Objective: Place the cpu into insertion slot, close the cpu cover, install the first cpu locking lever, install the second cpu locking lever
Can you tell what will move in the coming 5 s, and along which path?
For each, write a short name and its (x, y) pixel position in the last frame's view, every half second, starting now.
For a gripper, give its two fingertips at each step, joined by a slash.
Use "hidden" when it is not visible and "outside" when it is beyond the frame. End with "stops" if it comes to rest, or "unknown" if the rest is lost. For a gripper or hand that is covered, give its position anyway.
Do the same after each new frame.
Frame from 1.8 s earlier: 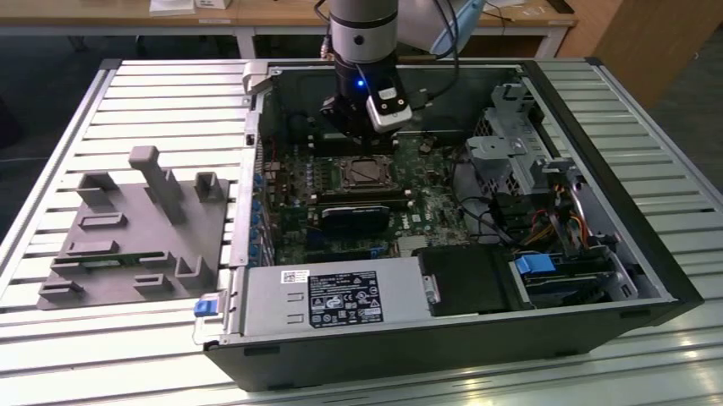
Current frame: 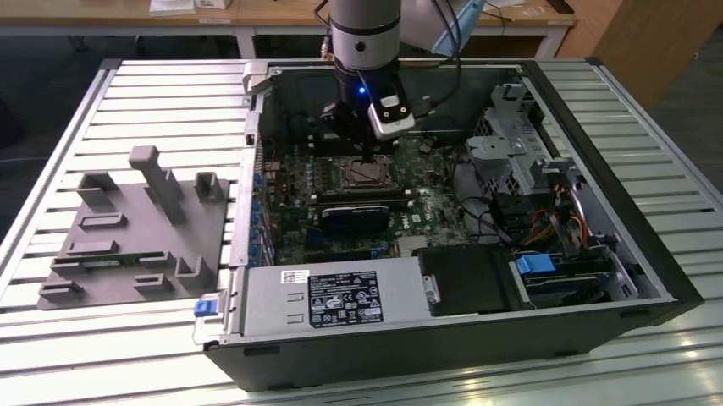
gripper: (368, 165)/(368, 165) (369, 169)/(368, 169) (369, 173)/(369, 173) (370, 176)/(370, 176) (365, 179)/(365, 179) (363, 180)/(363, 180) (363, 180)/(363, 180) (363, 181)/(362, 181) (362, 184)/(361, 184) stops

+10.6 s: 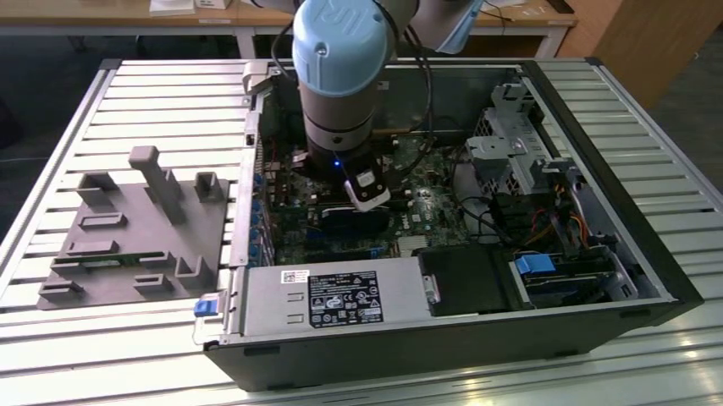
gripper: (338, 191)/(338, 191) (338, 193)/(338, 193) (338, 192)/(338, 192) (339, 189)/(338, 189) (339, 187)/(339, 187) (346, 187)/(345, 187) (355, 186)/(354, 186) (363, 186)/(362, 186) stops

